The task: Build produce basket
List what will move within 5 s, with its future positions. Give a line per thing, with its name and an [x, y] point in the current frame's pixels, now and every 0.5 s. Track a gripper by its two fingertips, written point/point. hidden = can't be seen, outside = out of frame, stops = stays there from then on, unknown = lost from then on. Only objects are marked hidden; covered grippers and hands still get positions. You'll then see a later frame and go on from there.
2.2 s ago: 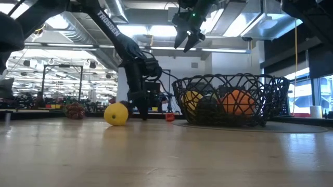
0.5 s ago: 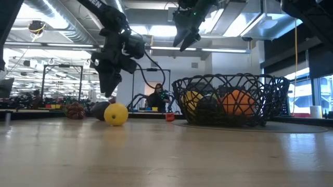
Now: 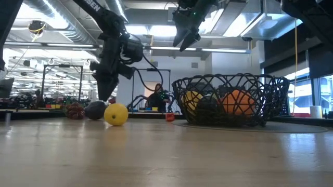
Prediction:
dark avocado: [96, 110] [99, 111] [100, 111] [100, 111] [100, 111] [101, 111] [106, 107] [125, 77] [156, 51] [189, 39] [206, 54]
robot's left gripper: [106, 100]/[101, 99] [104, 99]/[100, 100] [100, 100]/[103, 100] [98, 104]/[102, 103] [98, 108]/[102, 107] [99, 108]/[103, 107] [102, 105]/[105, 104] [118, 78]/[120, 77] [154, 43]/[154, 43] [187, 36]/[186, 37] [204, 54]/[202, 53]
robot's right gripper: [174, 46]/[180, 51] [174, 46]/[180, 51] [174, 46]/[180, 51] [174, 46]/[180, 51] [174, 46]/[180, 51] [174, 46]/[180, 51] [175, 44]/[181, 49] [186, 26]/[192, 32] [201, 10]/[206, 19] [211, 7]/[216, 17] [211, 17]/[217, 27]

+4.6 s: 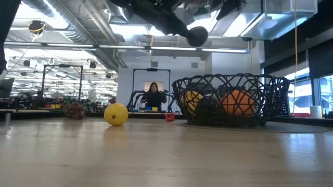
dark avocado: [197, 36] [209, 60] [207, 86] [208, 86] [206, 88] [206, 88] [206, 88] [206, 88] [206, 88] [207, 90] [208, 91]
robot's left gripper: [194, 35]/[193, 35] [206, 59]/[203, 58] [203, 83]/[201, 83] [203, 84]/[202, 85] [202, 85]/[201, 86] [202, 85]/[201, 86] [202, 85]/[201, 86] [202, 85]/[201, 86] [201, 86]/[200, 86] [202, 85]/[200, 86] [196, 63]/[196, 64]
robot's right gripper: [210, 10]/[216, 20] [212, 17]/[218, 27] [211, 16]/[218, 27] [211, 16]/[218, 27] [211, 17]/[218, 27] [216, 17]/[221, 28] [221, 9]/[220, 24] stops

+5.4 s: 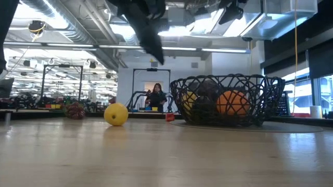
robot's left gripper: [164, 63]/[164, 61] [117, 68]/[118, 62] [86, 42]/[91, 31] [27, 27]/[27, 6] outside outside outside outside outside [33, 47]/[32, 45] [143, 25]/[144, 23]
robot's right gripper: [219, 8]/[219, 23] [217, 7]/[218, 23] [215, 4]/[215, 20] outside/[212, 12] outside/[211, 5] outside outside outside outside outside outside

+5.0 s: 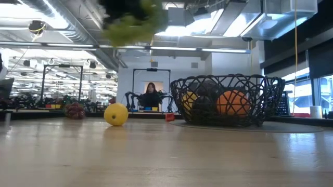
yellow lemon: [116, 114] [116, 114] [116, 114] [116, 114] [116, 114] [116, 114] [116, 114] [116, 114] [116, 114] [116, 114] [99, 113]
green grape bunch: [137, 22] [158, 20] [166, 19] [166, 19] [166, 19] [165, 20] [165, 20] [165, 21] [165, 22] [168, 23] [156, 61]
robot's left gripper: [143, 25]/[144, 23] [173, 16]/[173, 15] [173, 16]/[173, 15] [173, 15]/[173, 14] [173, 15]/[173, 14] [172, 18]/[172, 17] [170, 20]/[171, 18] [169, 23]/[171, 20] [169, 24]/[172, 17] [161, 26]/[162, 19] [157, 22]/[158, 14]
robot's right gripper: outside outside outside/[206, 0] outside/[181, 11] [169, 15]/[167, 21] [169, 16]/[168, 19] [170, 11]/[169, 15] [170, 11]/[169, 15] [169, 10]/[168, 14] [169, 10]/[168, 15] [170, 12]/[169, 14]

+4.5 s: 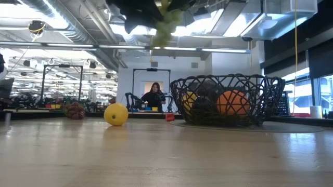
yellow lemon: [116, 114] [99, 113] [82, 112] [74, 112] [61, 113] [48, 113] stops
green grape bunch: [168, 23] [156, 61] [144, 99] [139, 115] [139, 115] [140, 115] [143, 116] [147, 116] [151, 116] [154, 116] [154, 116]
robot's left gripper: [161, 26]/[162, 19] [157, 22]/[158, 14] [143, 29]/[143, 21] [98, 43]/[95, 36] [82, 28]/[75, 20] [79, 24]/[72, 16] stops
robot's right gripper: [169, 10]/[168, 15] [170, 12]/[169, 14] [169, 12]/[169, 13] [165, 9]/[165, 10] [157, 6]/[158, 15] [135, 71]/[140, 77] [131, 99]/[136, 102] [141, 107]/[145, 109] [152, 109]/[151, 110] [158, 112]/[155, 109] [154, 111]/[154, 111]

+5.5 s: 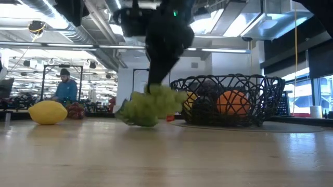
green grape bunch: [150, 105] [137, 50] [184, 35] [201, 8] [240, 43] [241, 76] [236, 92] [237, 101] stops
robot's left gripper: [78, 25]/[71, 16] [78, 25]/[71, 16] [80, 24]/[72, 16] [98, 11]/[90, 3] [129, 4]/outside [139, 8]/[139, 5] [139, 13]/[139, 10] [138, 16]/[139, 13] stops
robot's right gripper: [151, 91]/[151, 91] [139, 31]/[139, 31] [183, 22]/[183, 22] [201, 0]/[201, 0] [244, 35]/[244, 35] [239, 68]/[239, 68] [236, 84]/[236, 84] [238, 96]/[238, 96] [235, 97]/[236, 97] [233, 100]/[238, 98] [227, 93]/[232, 90]

